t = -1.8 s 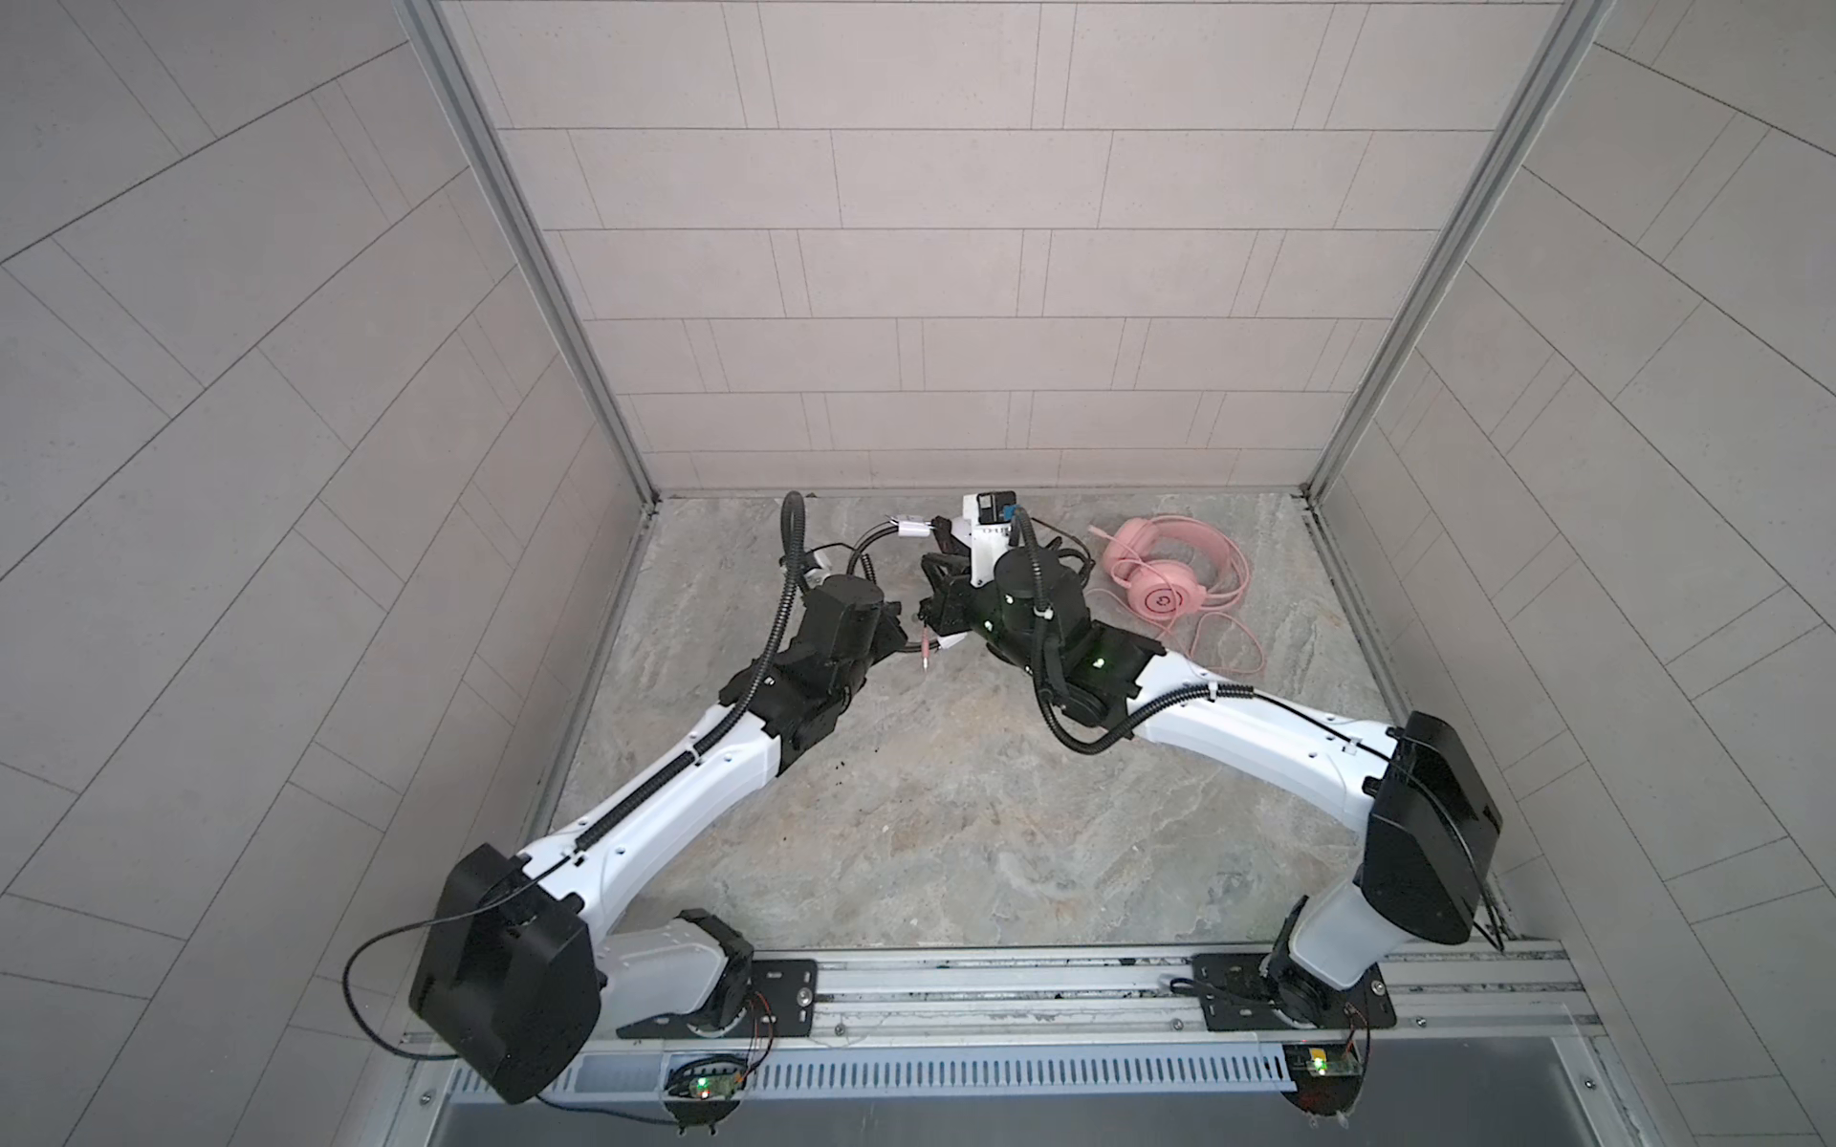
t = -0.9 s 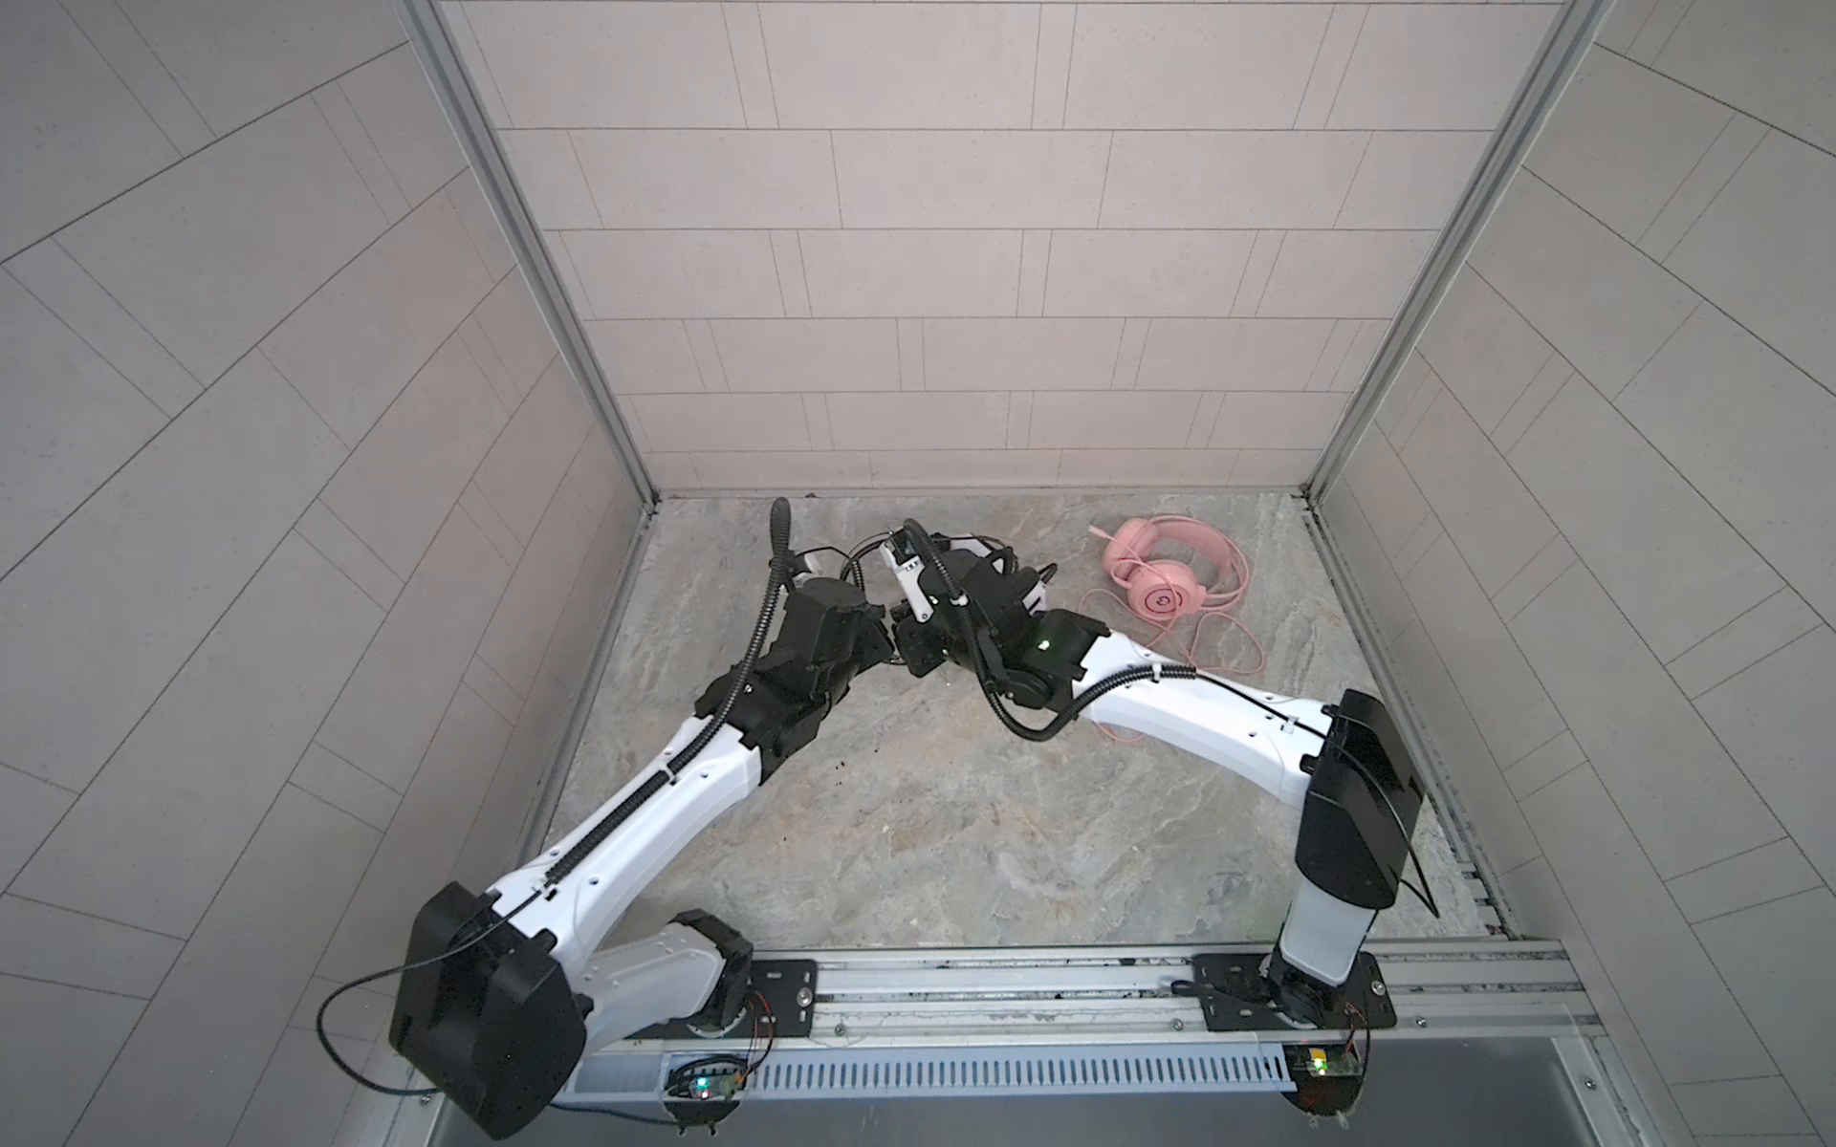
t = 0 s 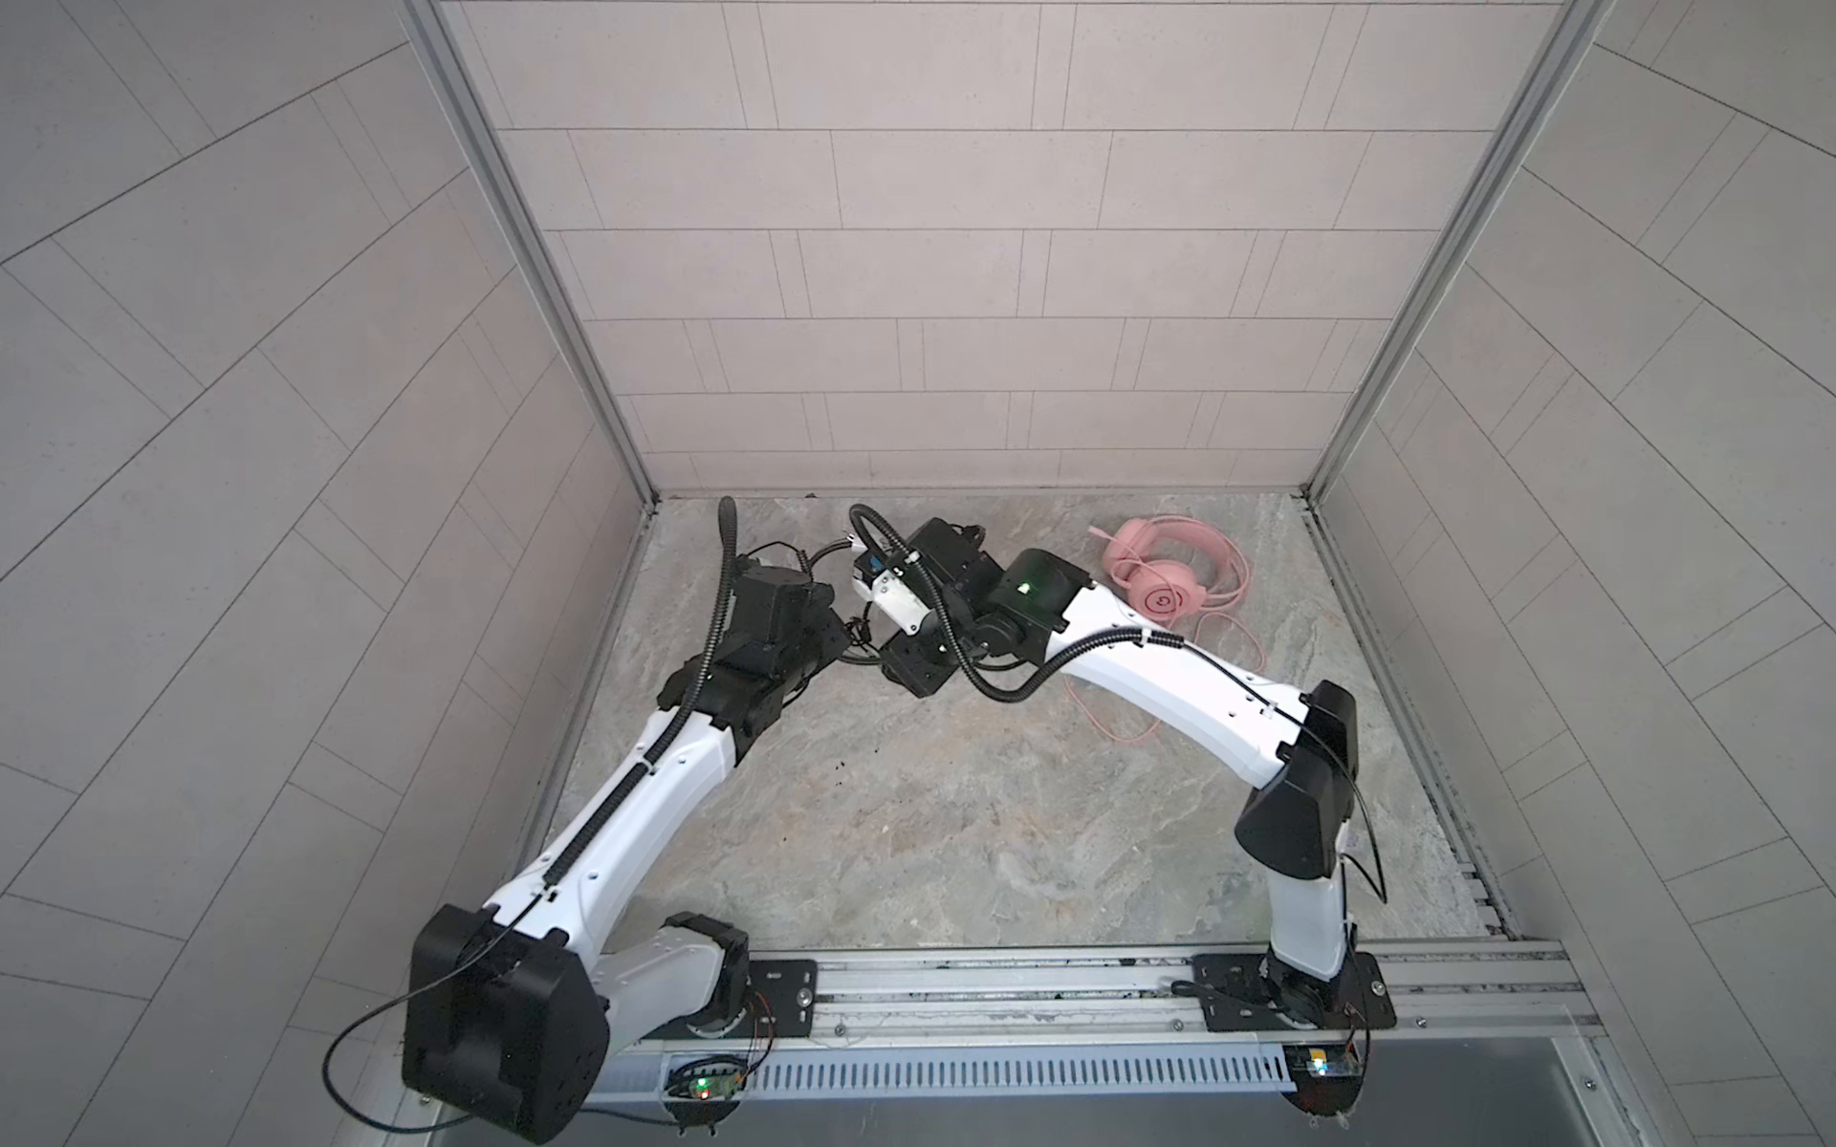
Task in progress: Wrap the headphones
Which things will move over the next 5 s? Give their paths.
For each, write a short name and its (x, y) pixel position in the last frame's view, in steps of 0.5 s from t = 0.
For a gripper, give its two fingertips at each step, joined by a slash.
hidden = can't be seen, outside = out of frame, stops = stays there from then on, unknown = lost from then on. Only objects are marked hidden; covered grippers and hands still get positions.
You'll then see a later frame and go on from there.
black and white headphones: (898, 571) (869, 568) (836, 552) (801, 541) (760, 553) stops
pink headphones with cable: (1168, 573) (1168, 573) (1168, 573) (1168, 573) (1168, 573) (1168, 573) (1168, 573) (1168, 573) (1155, 583) (1138, 596) (1122, 608)
left gripper: (852, 631)/(841, 645) (832, 625)/(821, 637) (798, 604)/(787, 621) (765, 587)/(753, 608) (731, 582)/(714, 611) (724, 567)/(701, 610) (732, 563)/(705, 604) (743, 582)/(724, 616) (778, 580)/(762, 614) (818, 571)/(804, 607) (858, 561)/(847, 601)
right gripper: (889, 668)/(915, 688) (907, 685)/(927, 711) (962, 674)/(992, 700) (1017, 667)/(1054, 693) (1067, 674)/(1102, 700) (1129, 627)/(1155, 657) (1209, 596)/(1233, 618) (1224, 559)/(1245, 576) (1209, 552)/(1227, 569) (1193, 554)/(1208, 569) (1177, 556)/(1189, 570)

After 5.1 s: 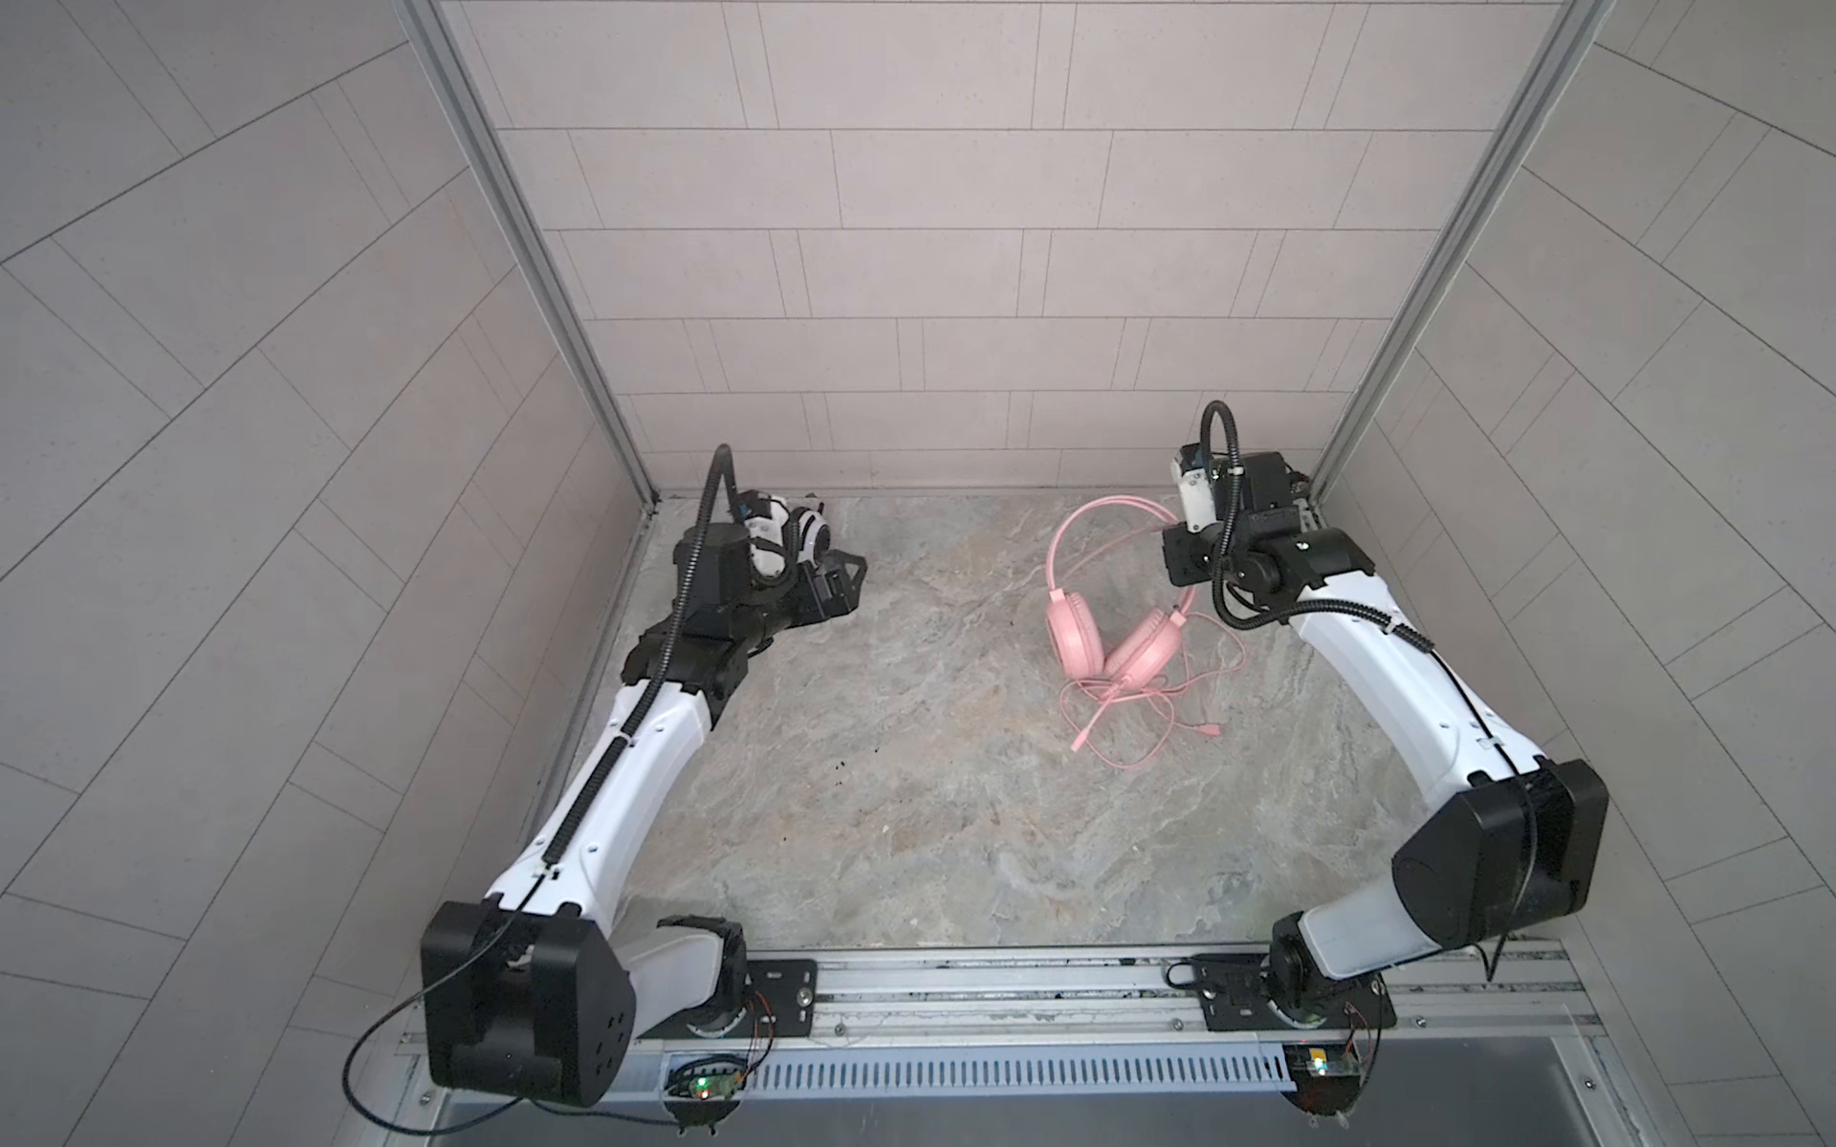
pink headphones with cable: (1119, 611) (1086, 646) (1066, 670) (1055, 669) (1037, 673) (1036, 677) (1007, 651) (921, 559) (884, 494) (847, 429) (818, 379)
left gripper: (866, 559)/(855, 599) (975, 561)/(951, 595) (1044, 592)/(1013, 619) (1041, 595)/(1014, 619) (1027, 591)/(1006, 612) (990, 599)/(975, 611) (935, 588)/(921, 599) (835, 536)/(823, 553) (806, 489)/(796, 506) (778, 442)/(769, 459) (754, 401)/(746, 419)
right gripper: (1173, 556)/(1185, 571) (1130, 577)/(1144, 591) (1100, 596)/(1115, 610) (1089, 597)/(1103, 611) (1073, 603)/(1090, 620) (1053, 591)/(1082, 622) (1047, 585)/(1082, 622) (1102, 576)/(1139, 617) (1064, 608)/(1101, 645) (1026, 639)/(1063, 673) (1007, 677)/(1047, 705)

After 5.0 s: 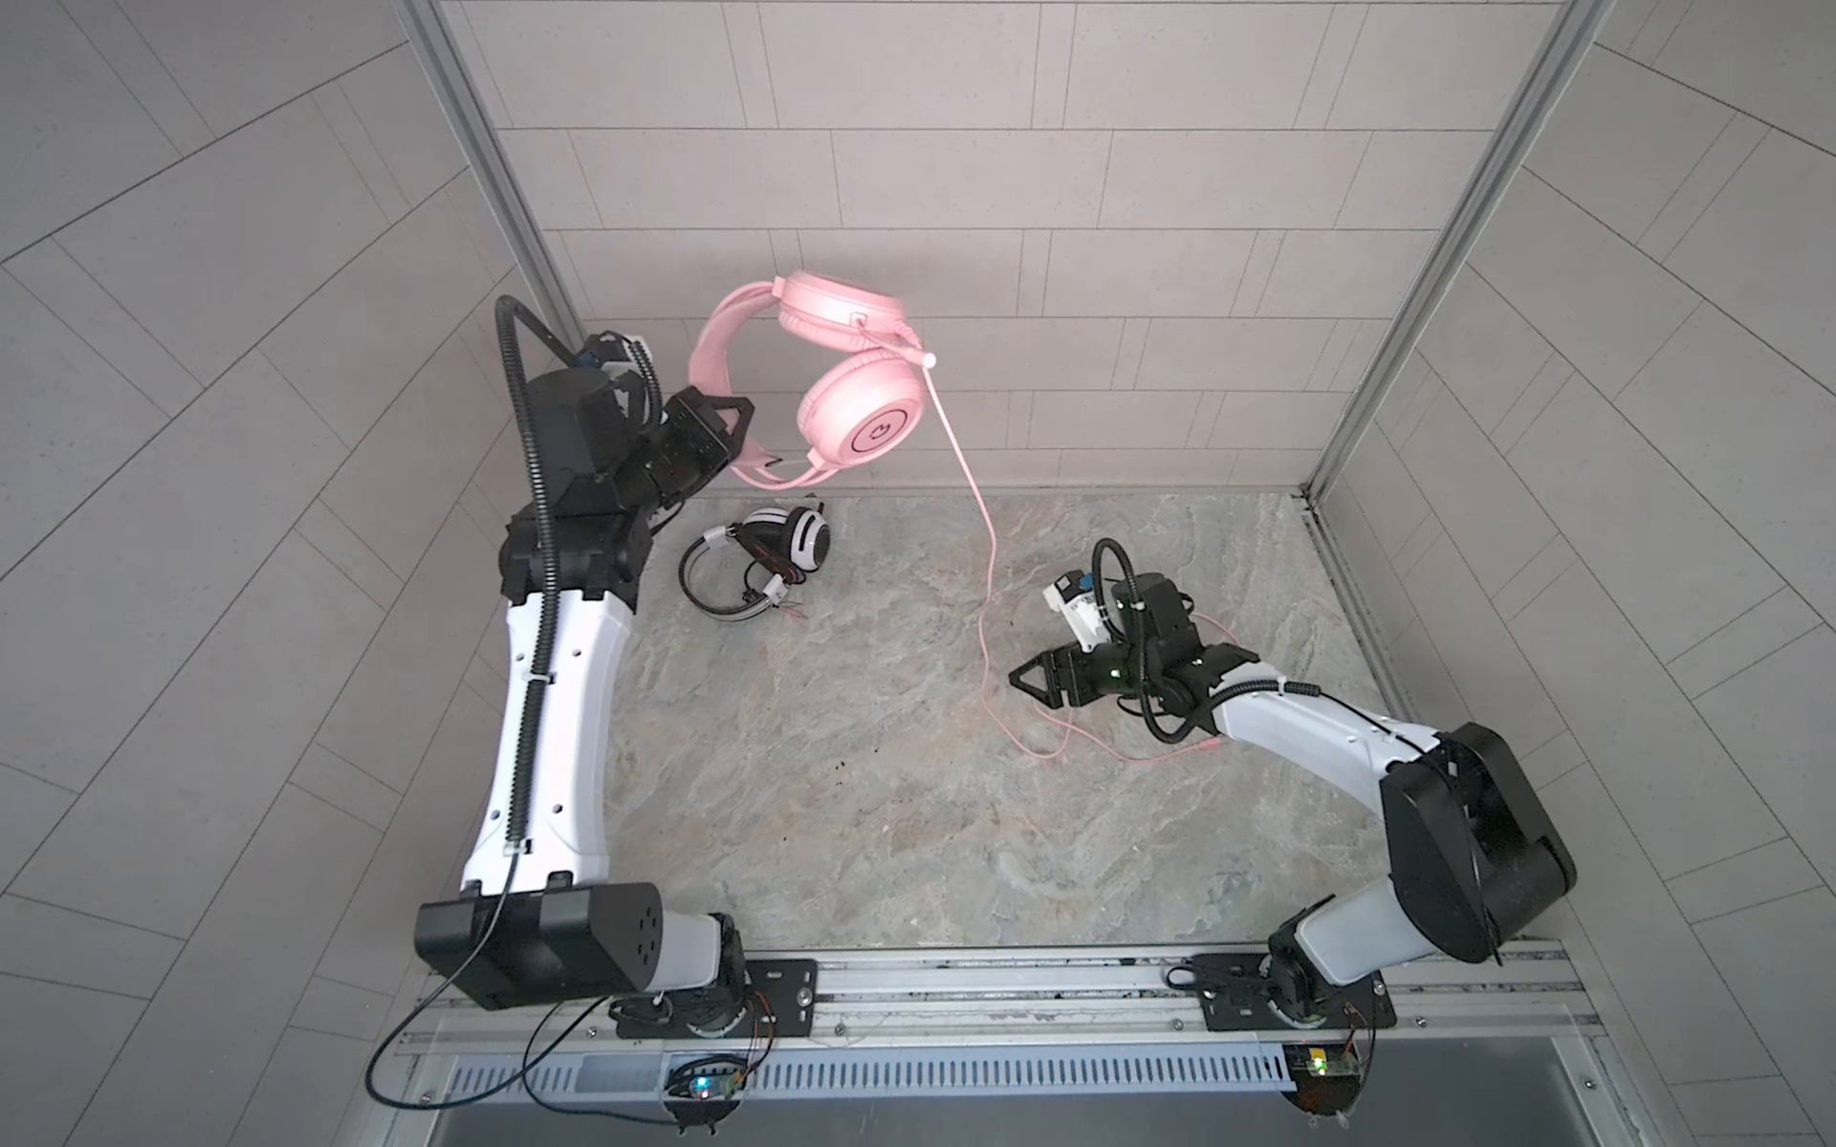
pink headphones with cable: (818, 379) (813, 375) (807, 396) (817, 453) (841, 509) (869, 565) (906, 578) (943, 591) (962, 569) (965, 527) (955, 495)
left gripper: (754, 401)/(746, 419) (749, 403)/(741, 420) (738, 433)/(730, 450) (737, 495)/(728, 512) (763, 520)/(754, 537) (798, 551)/(786, 568) (838, 546)/(828, 561) (879, 541)/(870, 553) (897, 513)/(890, 525) (899, 474)/(893, 485) (891, 449)/(885, 460)
right gripper: (1007, 677)/(1047, 705) (971, 699)/(1007, 722) (978, 715)/(994, 729) (1034, 701)/(1045, 713) (1081, 665)/(1092, 677) (1122, 631)/(1133, 642) (1111, 607)/(1121, 618) (1100, 583)/(1109, 595) (1075, 588)/(1082, 598) (1040, 615)/(1046, 623) (1004, 648)/(1011, 657)

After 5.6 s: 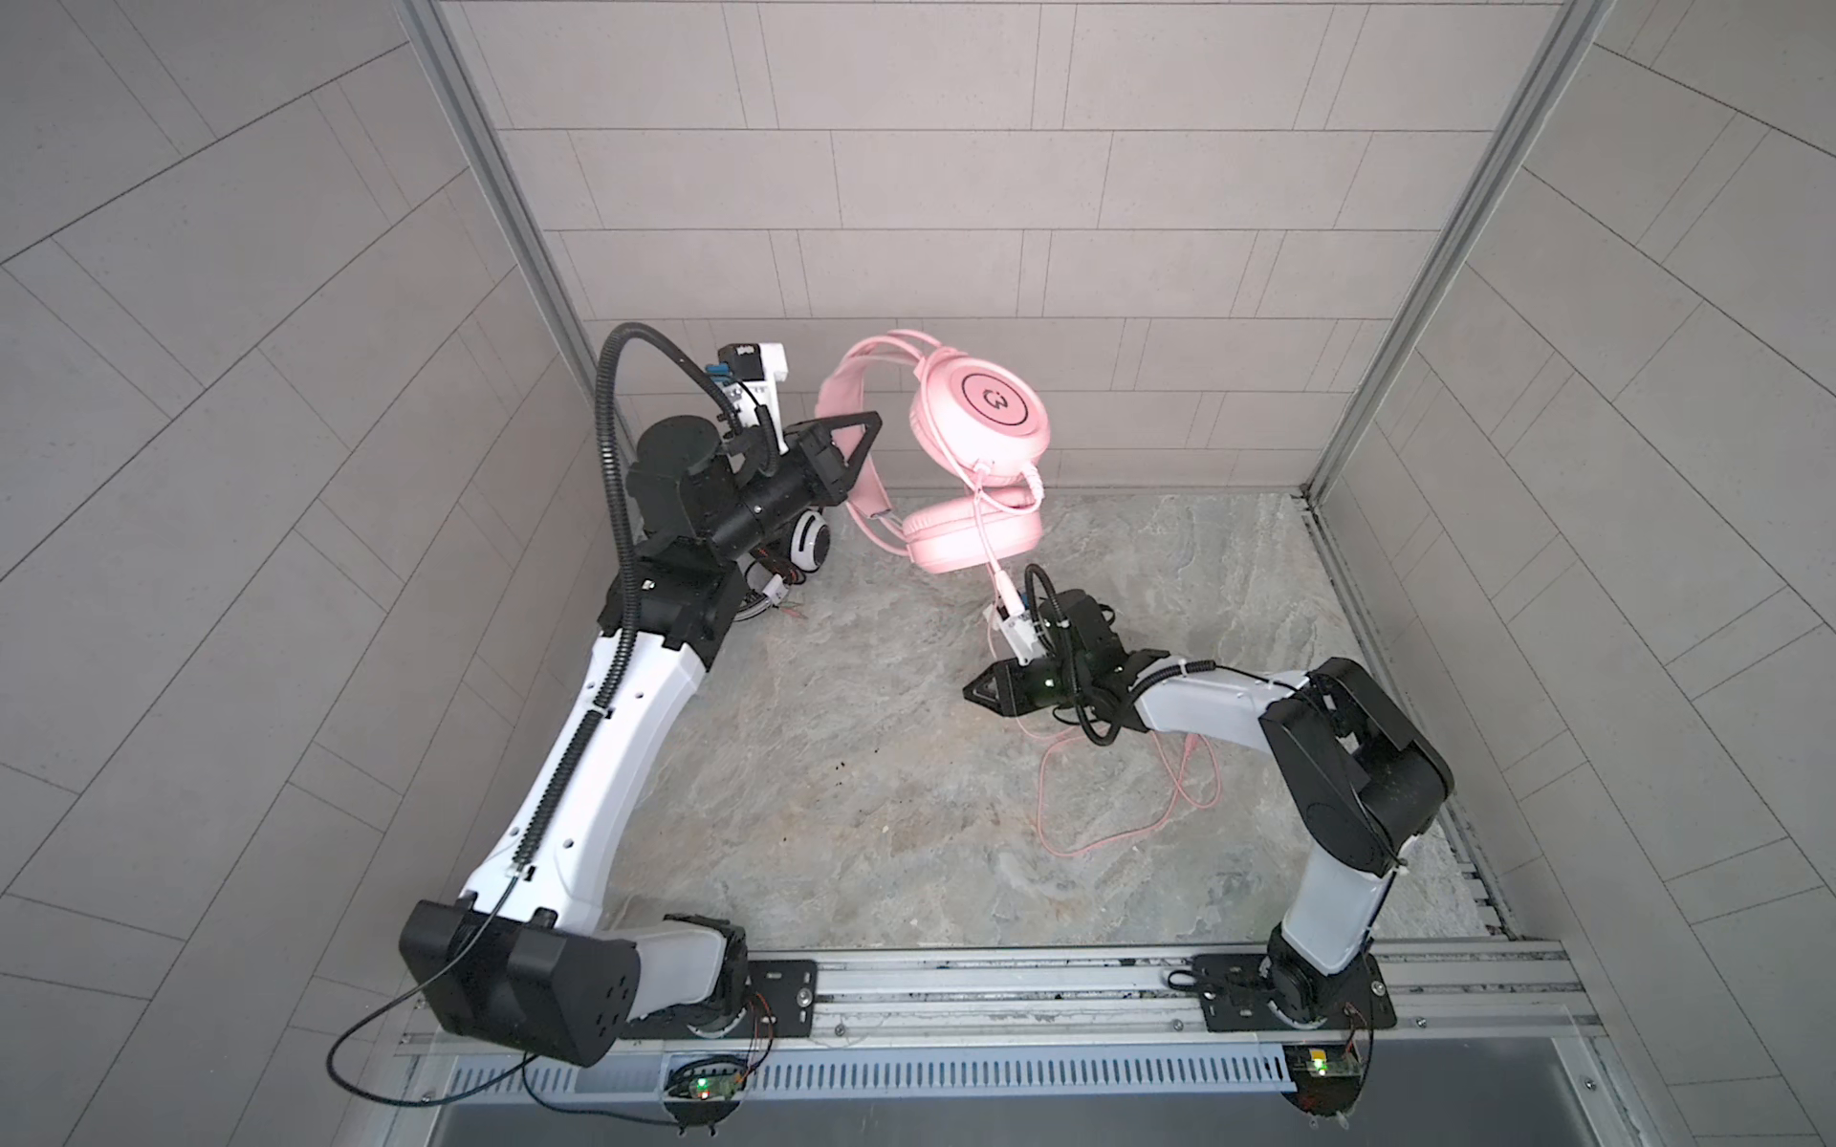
pink headphones with cable: (944, 456) (913, 423) (865, 426) (858, 477) (880, 518) (912, 553) (951, 604) (983, 657) (994, 682) (1000, 681) (1007, 660)
left gripper: (881, 419)/(875, 430) (825, 431)/(822, 448) (795, 465)/(792, 482) (797, 510)/(791, 527) (829, 540)/(822, 557) (866, 565)/(858, 582) (896, 596)/(884, 610) (919, 615)/(908, 630) (933, 624)/(921, 638) (942, 621)/(931, 635) (938, 591)/(929, 607)
right gripper: (961, 688)/(970, 697) (959, 749)/(967, 757) (936, 807)/(944, 815) (977, 807)/(988, 818) (1010, 763)/(1022, 775) (1030, 717)/(1041, 728) (1066, 657)/(1077, 669) (1091, 616)/(1102, 628) (1089, 548)/(1098, 560) (1087, 529)/(1096, 540) (1090, 552)/(1099, 564)

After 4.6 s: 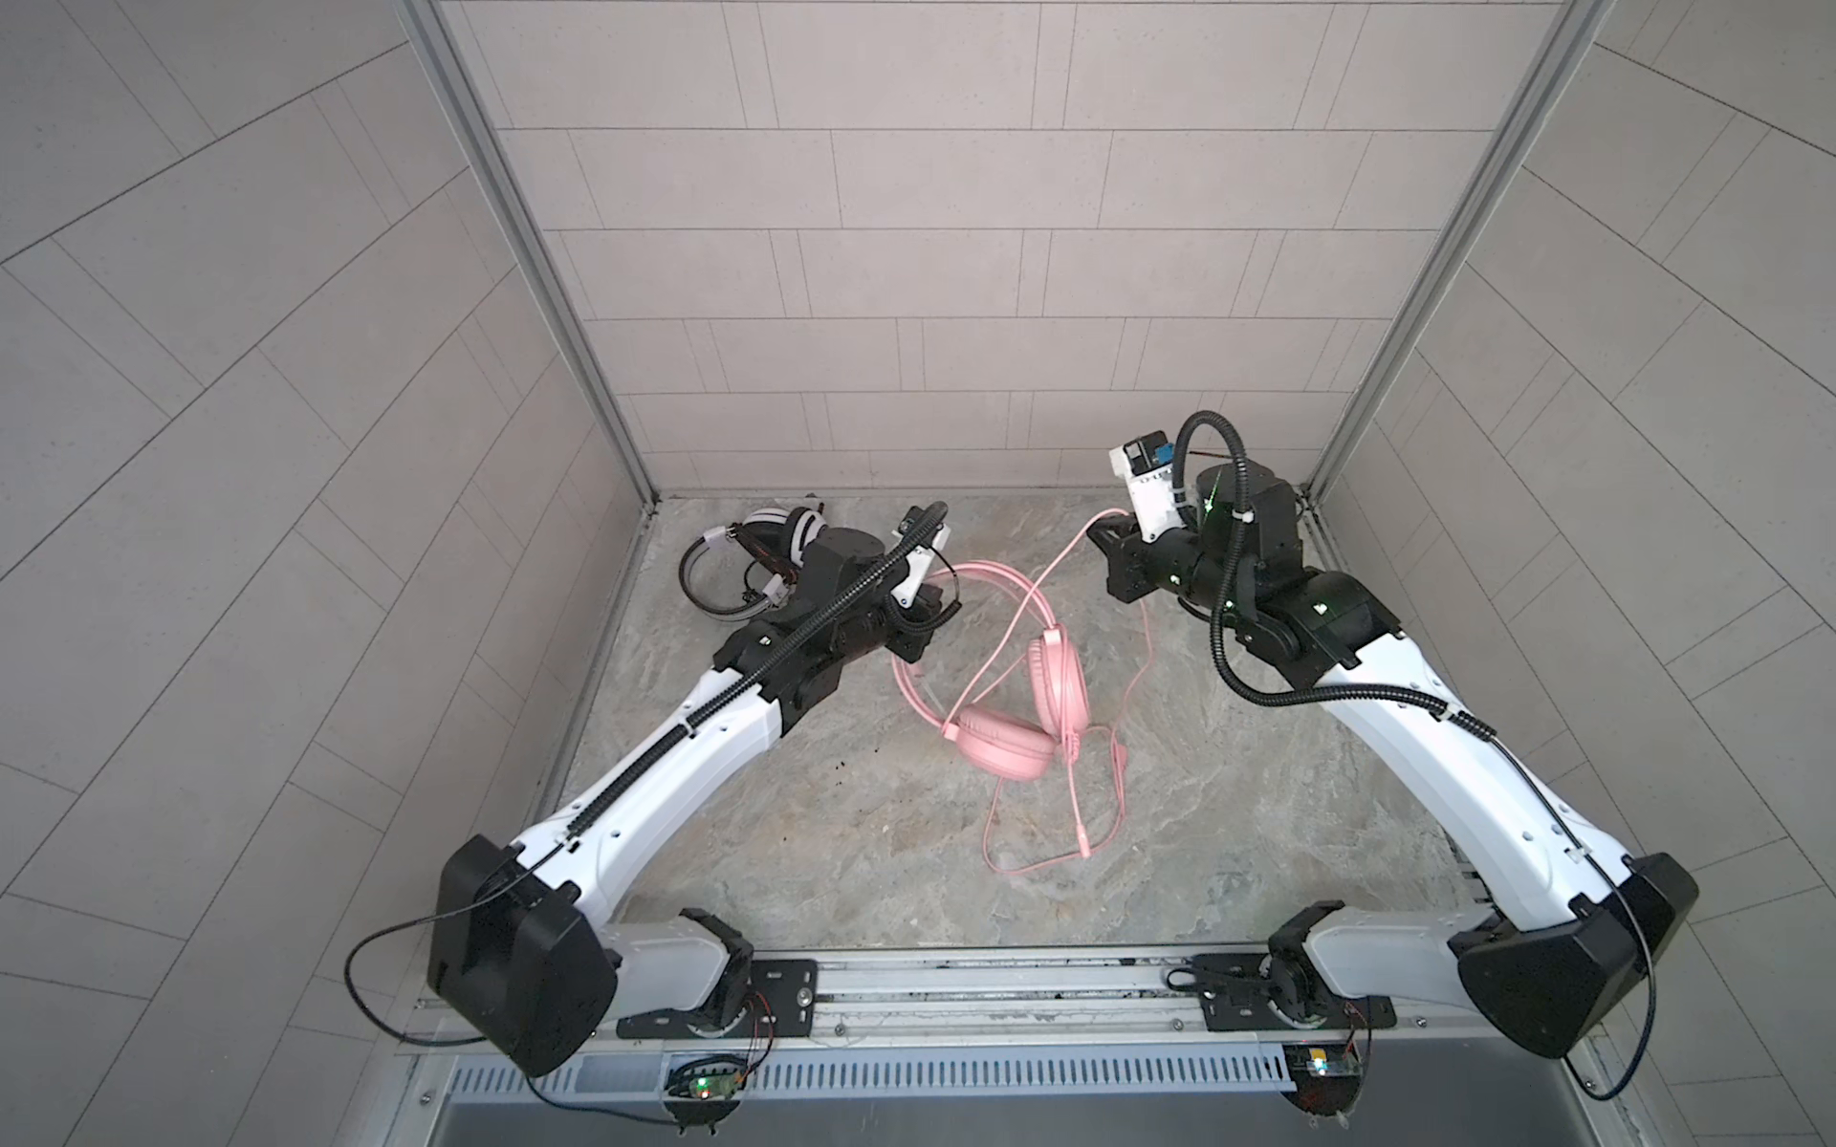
pink headphones with cable: (1001, 680) (1009, 655) (1023, 618) (1034, 577) (1017, 514) (963, 433) (909, 407) (896, 420) (894, 470) (919, 535) (970, 606)
left gripper: (944, 619)/(932, 634) (936, 582)/(927, 599) (947, 550)/(940, 565) (956, 516)/(950, 530) (935, 471)/(929, 486) (878, 443)/(873, 460) (841, 459)/(838, 476) (832, 468)/(829, 486) (834, 506)/(830, 523) (860, 557)/(853, 574) (899, 598)/(890, 615)
right gripper: (1087, 528)/(1096, 539) (1090, 560)/(1099, 571) (1047, 581)/(1054, 593) (1001, 604)/(1006, 615) (971, 644)/(977, 653) (948, 685)/(954, 693) (925, 743)/(932, 751) (931, 774)/(942, 785) (983, 750)/(994, 762) (1037, 703)/(1048, 714) (1064, 653)/(1075, 665)

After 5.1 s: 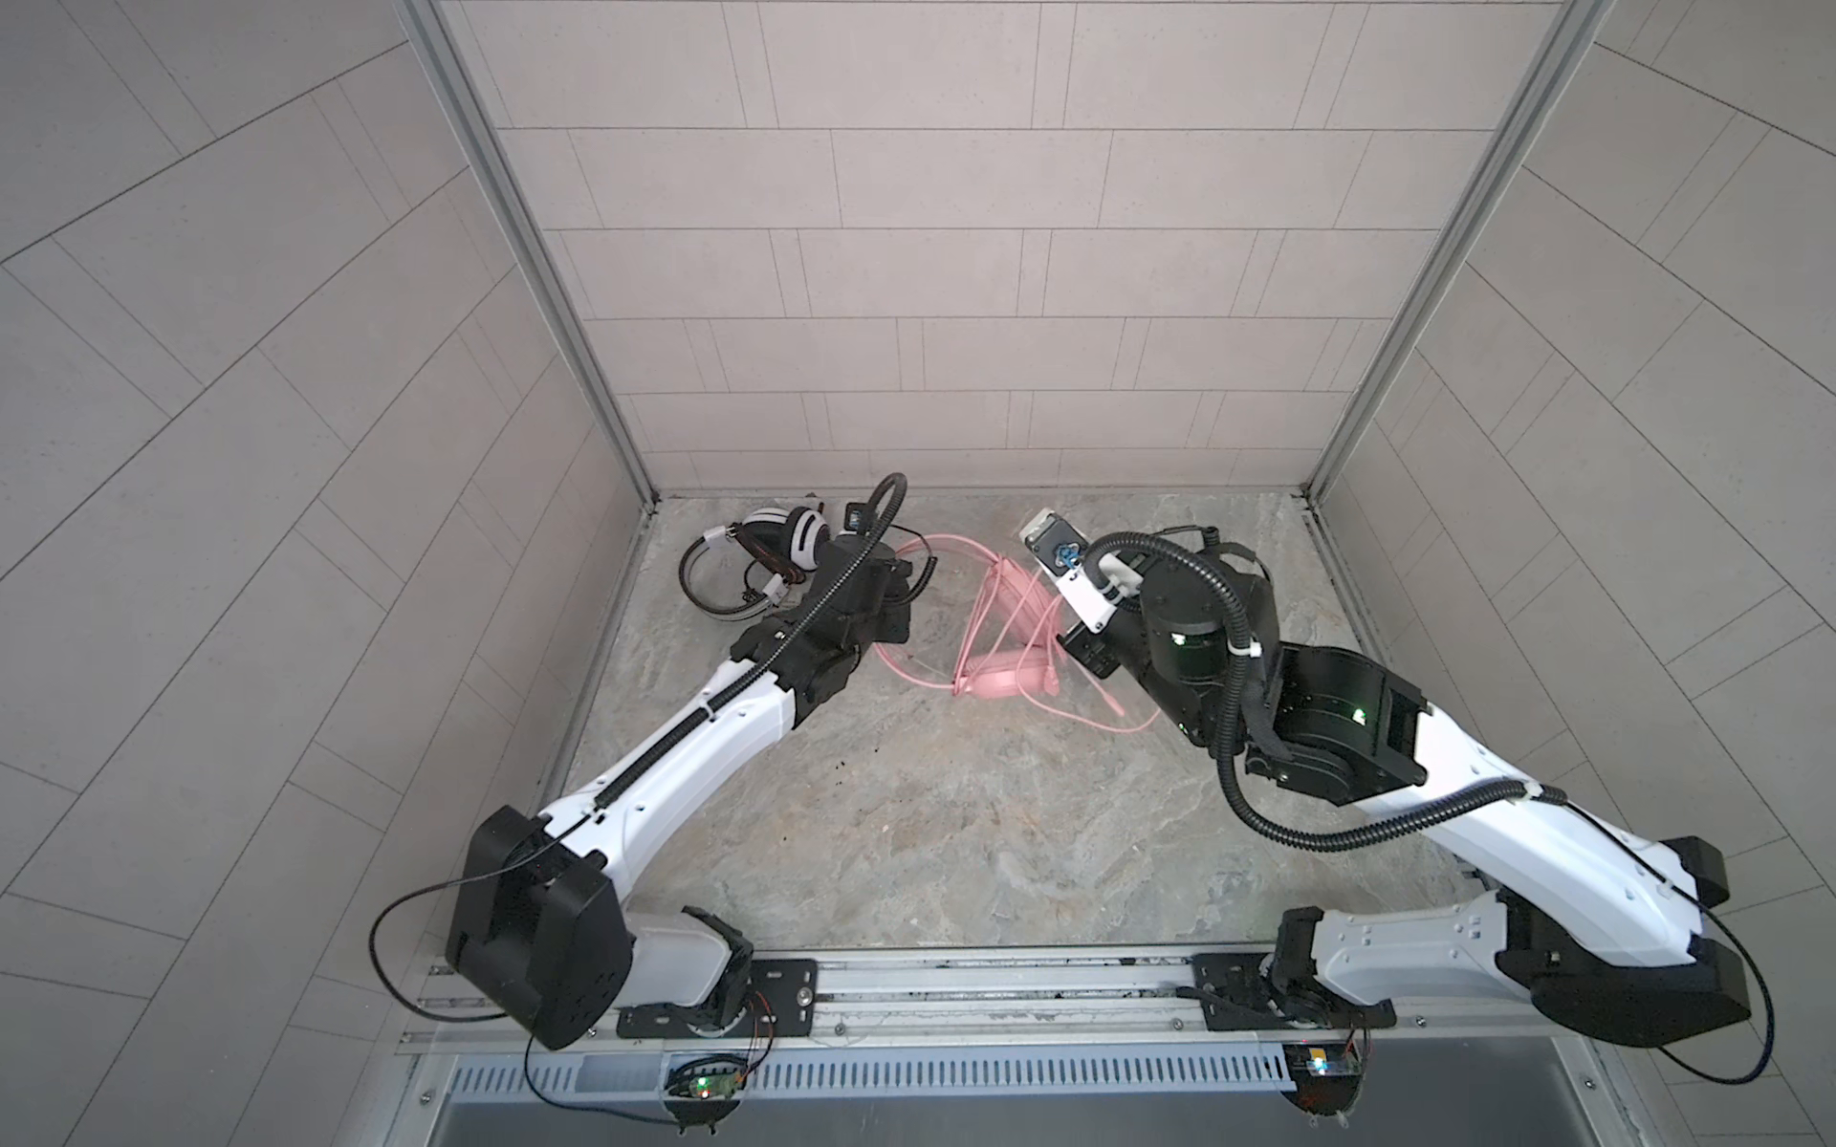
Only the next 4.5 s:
pink headphones with cable: (981, 622) (1004, 682) (1022, 694) (1037, 703) (1044, 703) (1043, 682) (1022, 621) (997, 560) (993, 540) (990, 534)
left gripper: (907, 605)/(898, 622) (935, 622)/(924, 637) (953, 624)/(943, 637) (969, 624)/(961, 636) (989, 612)/(982, 623) (997, 582)/(992, 593) (971, 537)/(965, 548) (943, 497)/(937, 508) (939, 484)/(933, 496) (936, 484)/(930, 496)
right gripper: (1067, 642)/(1079, 654) (1087, 562)/(1096, 573) (1097, 564)/(1105, 575) (1101, 567)/(1109, 579) (1074, 576)/(1083, 588) (1030, 575)/(1037, 587) (1005, 588)/(1012, 600) (1019, 636)/(1030, 649) (1001, 657)/(1038, 690) (952, 657)/(1000, 695)

